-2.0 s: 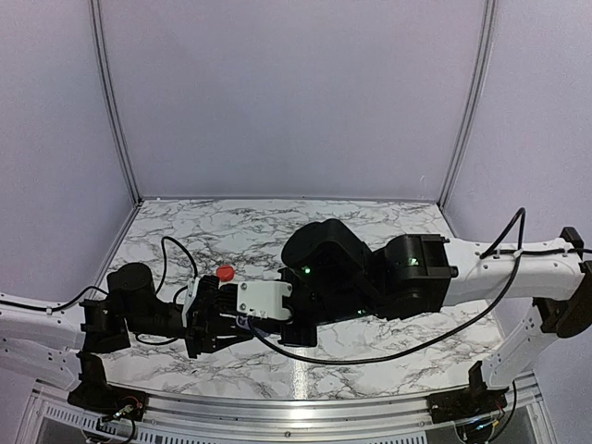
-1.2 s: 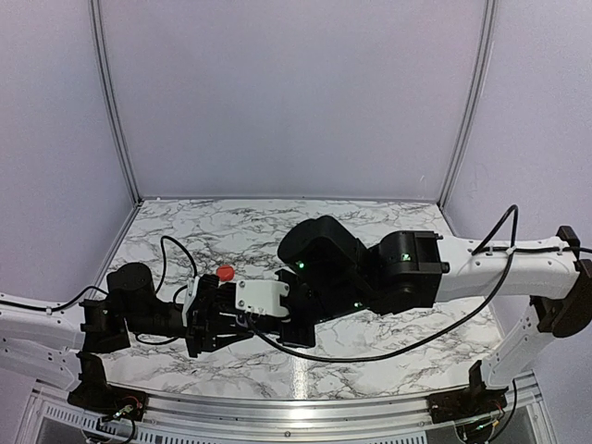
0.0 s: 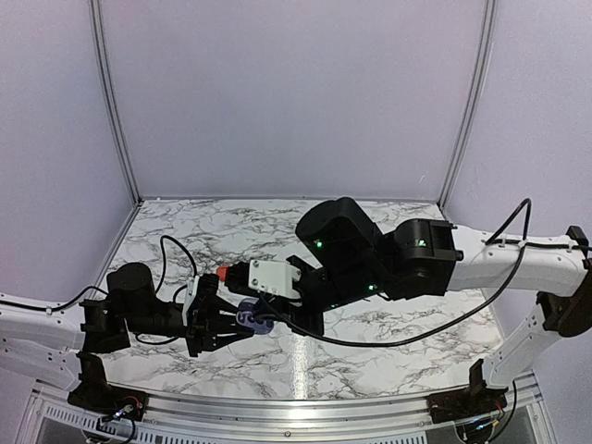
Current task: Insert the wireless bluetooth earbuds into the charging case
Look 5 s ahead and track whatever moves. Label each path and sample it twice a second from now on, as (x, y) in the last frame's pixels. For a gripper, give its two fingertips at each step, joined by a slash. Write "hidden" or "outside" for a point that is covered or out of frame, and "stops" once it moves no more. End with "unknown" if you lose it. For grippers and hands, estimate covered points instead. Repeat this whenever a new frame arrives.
purple charging case: (255, 316) (254, 316) (254, 316) (248, 305) (239, 295) (237, 294) (238, 294) (238, 296) stops
shiny earbud: (254, 317) (256, 318) (256, 319) (284, 306) (290, 302) (290, 302) (291, 304) (298, 315) (303, 323) (307, 331) (306, 332)
shiny earbud: (244, 318) (244, 318) (244, 318) (239, 308) (230, 298) (228, 297) (229, 297) (230, 298) stops
robot's left gripper: (252, 318)/(252, 333) (252, 318)/(252, 332) (252, 318)/(252, 333) (247, 307)/(248, 321) (235, 298)/(237, 310) (234, 297)/(236, 309) (235, 298)/(237, 310) (236, 299)/(238, 311) stops
robot's right gripper: (256, 316)/(256, 309) (255, 317)/(255, 314) (255, 321)/(255, 317) (292, 270)/(301, 243) (308, 256)/(317, 243) (286, 288)/(291, 278) (288, 297)/(291, 290) (297, 307)/(300, 299) (299, 316)/(302, 308) (309, 324)/(311, 316) (313, 330)/(315, 324)

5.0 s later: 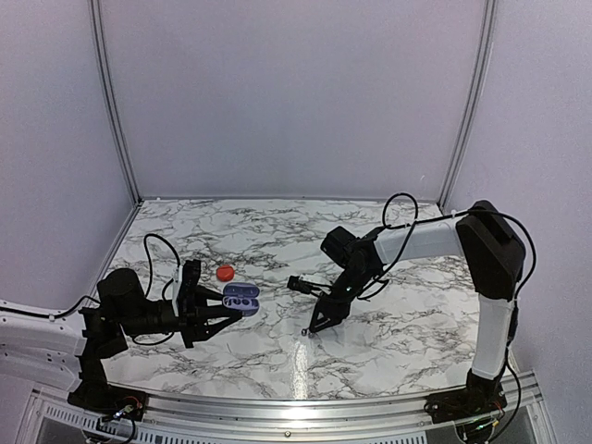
robot's right gripper: (312, 330)/(315, 324) (311, 328)/(314, 321) (306, 335)/(309, 327) (302, 340)/(305, 333) (302, 323)/(307, 314) (318, 329)/(326, 323) (311, 336)/(319, 333) (302, 335)/(310, 332) (300, 330)/(307, 325) (297, 313)/(311, 304) (296, 346)/(320, 328)

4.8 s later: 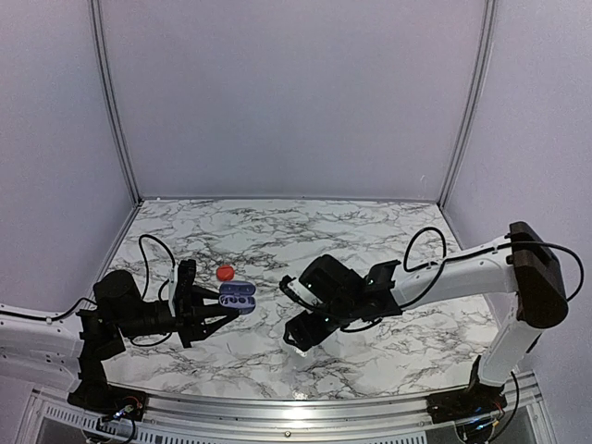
robot's right gripper: (287, 338)/(310, 322) (300, 340)/(322, 324) (321, 322)/(341, 307) (342, 319)/(361, 306) (308, 317)/(335, 305) (316, 314)/(344, 303) (331, 321)/(356, 311) (328, 301)/(345, 295) (330, 314)/(342, 308) (328, 320)/(337, 315) (325, 324)/(333, 320)

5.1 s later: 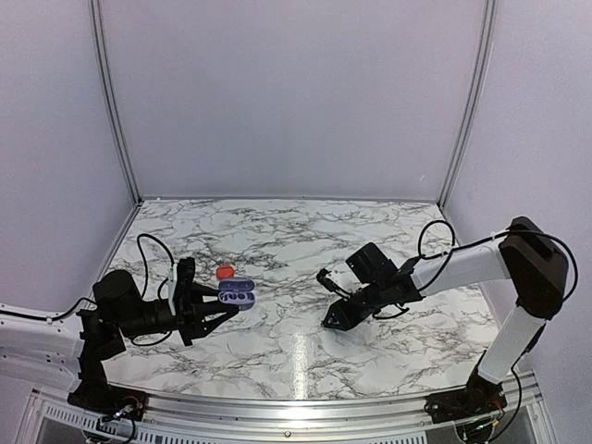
shiny earbud: (326, 324) (327, 324) (324, 314) (303, 327) (297, 331) (297, 331) (293, 330) (289, 332) (288, 334) (288, 339) (286, 346)
robot's right gripper: (325, 325)/(331, 320) (328, 322)/(332, 319) (326, 295)/(330, 292) (316, 244)/(317, 244) (309, 296)/(315, 287) (307, 338)/(311, 331) (300, 330)/(303, 326) (285, 325)/(289, 319) (290, 324)/(298, 315) (288, 334)/(296, 325) (284, 343)/(291, 334)

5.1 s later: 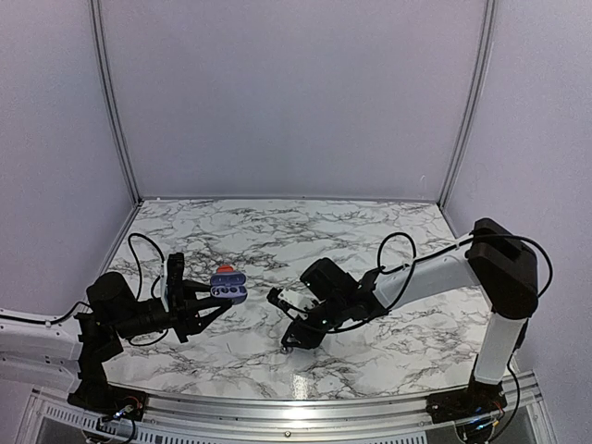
shiny earbud: (286, 349) (288, 344) hidden (291, 336) (291, 336) (290, 335) hidden hidden hidden hidden hidden
robot's right gripper: (284, 344)/(289, 336) (288, 332)/(303, 315) (284, 353)/(309, 328) (307, 335)/(335, 314) (302, 328)/(322, 314) (289, 344)/(308, 335) (284, 336)/(297, 330) (281, 340)/(291, 335) (285, 339)/(294, 333) (292, 338)/(299, 332) (308, 324)/(316, 317)

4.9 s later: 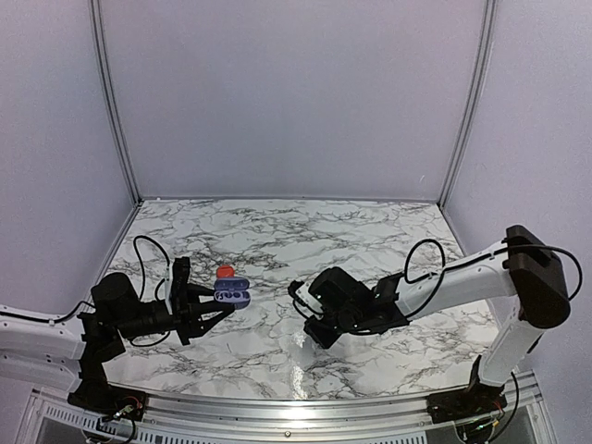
purple charging case: (232, 292) (241, 305) (247, 308) (250, 307) (250, 307) (249, 309) (249, 309) (249, 309) (248, 304) stops
shiny earbud: hidden hidden hidden (286, 292) (275, 302) (264, 306) (256, 309) stops
shiny earbud: (223, 295) (232, 307) (237, 310) (240, 309) (240, 309) (239, 310) (239, 310) (239, 310) (238, 306) stops
robot's left gripper: (229, 296)/(232, 307) (238, 308)/(240, 320) (244, 311)/(244, 323) (247, 309)/(246, 322) (248, 310)/(246, 322) (249, 311)/(247, 324) (249, 311)/(246, 324) (248, 311)/(246, 324) (248, 308)/(245, 321) stops
robot's right gripper: (307, 329)/(314, 322) (312, 302)/(319, 293) (302, 288)/(308, 277) (285, 297)/(289, 283) (274, 308)/(277, 292) (261, 315)/(263, 298) (253, 314)/(256, 295) (253, 314)/(256, 295) (249, 318)/(254, 284) (273, 282)/(295, 237) (261, 301)/(282, 263)

